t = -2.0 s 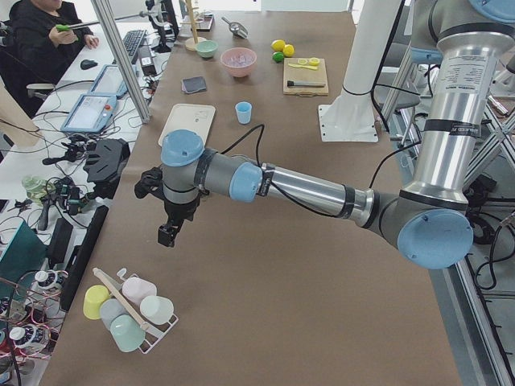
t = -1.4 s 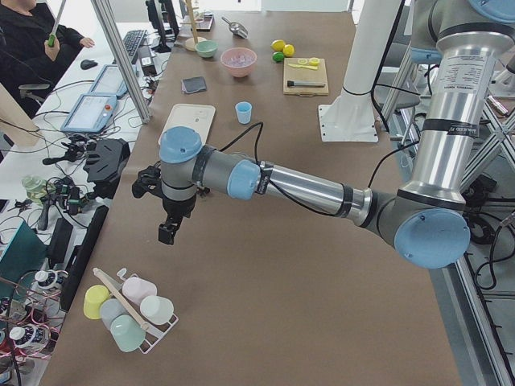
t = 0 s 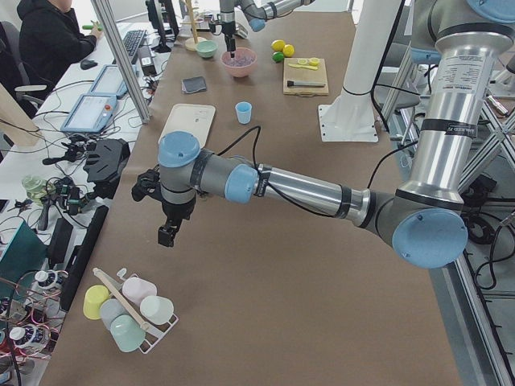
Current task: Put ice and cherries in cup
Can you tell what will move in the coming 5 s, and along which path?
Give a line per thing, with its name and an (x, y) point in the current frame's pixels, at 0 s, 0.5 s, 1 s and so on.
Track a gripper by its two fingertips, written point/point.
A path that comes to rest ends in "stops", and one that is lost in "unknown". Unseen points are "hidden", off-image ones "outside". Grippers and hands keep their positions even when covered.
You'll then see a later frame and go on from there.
clear ice cube: (239, 64) (239, 64) (239, 64) (239, 64) (238, 61) (235, 57) (232, 52) (234, 71) (236, 89) (238, 102) hidden
robot's right gripper: (232, 59)/(228, 53) (235, 64)/(232, 58) (237, 66)/(234, 61) (239, 69)/(236, 63) (238, 68)/(237, 65) (236, 64)/(235, 62) (231, 53)/(231, 51) (222, 72)/(222, 70) (232, 98)/(232, 96) (237, 104)/(237, 101) (241, 103)/(240, 100)

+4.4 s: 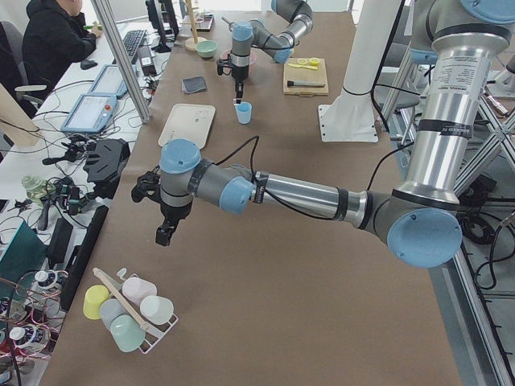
robot's right gripper: (236, 104)/(236, 101) (240, 102)/(240, 100) (241, 106)/(241, 101) (231, 93)/(229, 83) (230, 62)/(228, 54) (238, 51)/(237, 42) (240, 57)/(238, 49) (243, 60)/(241, 52) stops

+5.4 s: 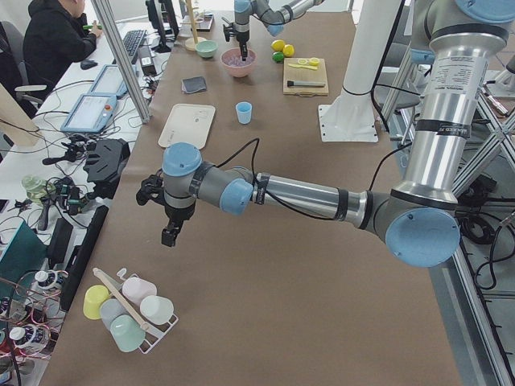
clear ice cube: (244, 60) (244, 60) (241, 63) (238, 67) (241, 84) (244, 100) hidden hidden hidden hidden hidden
robot's left gripper: (172, 244)/(185, 221) (173, 246)/(187, 223) (173, 247)/(187, 223) (172, 243)/(186, 219) (169, 238)/(184, 214) (168, 234)/(182, 211) (168, 234)/(183, 211) (169, 235)/(183, 212) stops
robot's right gripper: (243, 62)/(242, 57) (243, 61)/(242, 58) (239, 53)/(238, 51) (237, 68)/(237, 65) (242, 91)/(242, 88) (242, 101)/(242, 98) (241, 105)/(241, 101) (238, 106)/(238, 97) (236, 75)/(235, 67) (242, 53)/(236, 47) (236, 59)/(229, 53)

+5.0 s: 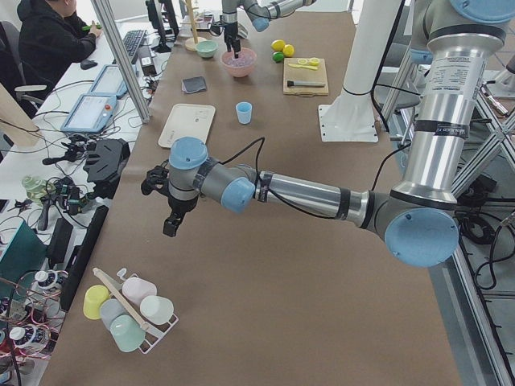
clear ice cube: (243, 64) (243, 64) (243, 64) (243, 64) (243, 64) (243, 64) (242, 65) (240, 68) (239, 71) (238, 85) (237, 99)
robot's right gripper: (236, 59)/(229, 53) (237, 63)/(231, 57) (240, 65)/(235, 59) (243, 66)/(237, 60) (246, 69)/(240, 63) (245, 69)/(240, 64) (243, 68)/(241, 66) (242, 67)/(240, 65) (238, 73)/(236, 71) (238, 88)/(237, 86) (235, 100)/(235, 97)

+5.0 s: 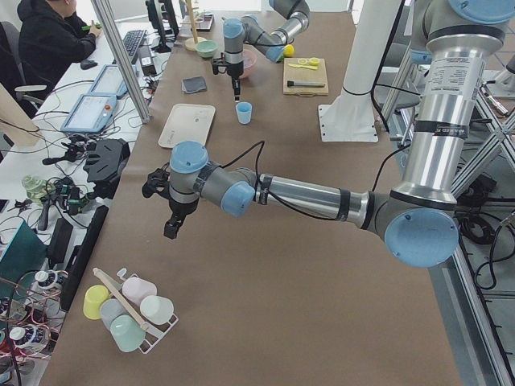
robot's left gripper: (173, 236)/(187, 214) (173, 236)/(187, 214) (172, 232)/(187, 211) (173, 222)/(188, 202) (182, 195)/(196, 178) (192, 189)/(204, 173) (201, 194)/(212, 178) (200, 200)/(211, 185) (203, 199)/(213, 185) (205, 197)/(211, 190) (206, 193)/(208, 191)
robot's right gripper: (235, 101)/(235, 98) (237, 104)/(237, 101) (237, 104)/(235, 96) (224, 74)/(223, 67) (225, 33)/(223, 28) (241, 15)/(238, 10) (255, 9)/(250, 5) stops

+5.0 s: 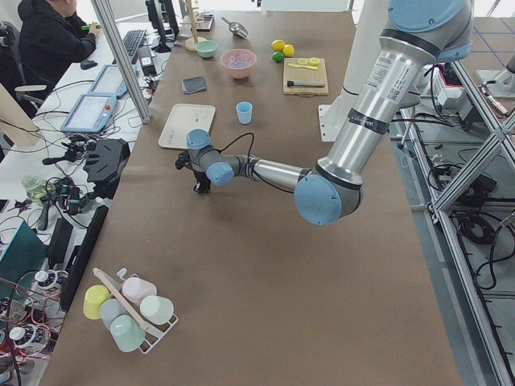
dark red cherries: (203, 191) (213, 161) (224, 131) (235, 101) (238, 102) (241, 104) hidden hidden hidden hidden hidden
robot's left gripper: (206, 193)/(208, 190) (199, 171)/(200, 169) (213, 121)/(214, 119) (239, 101)/(240, 98) (246, 101)/(247, 99) (245, 102)/(246, 99) (244, 105)/(250, 92) (219, 121)/(225, 105) (180, 169)/(188, 150) (170, 214)/(179, 191) (176, 235)/(185, 208)

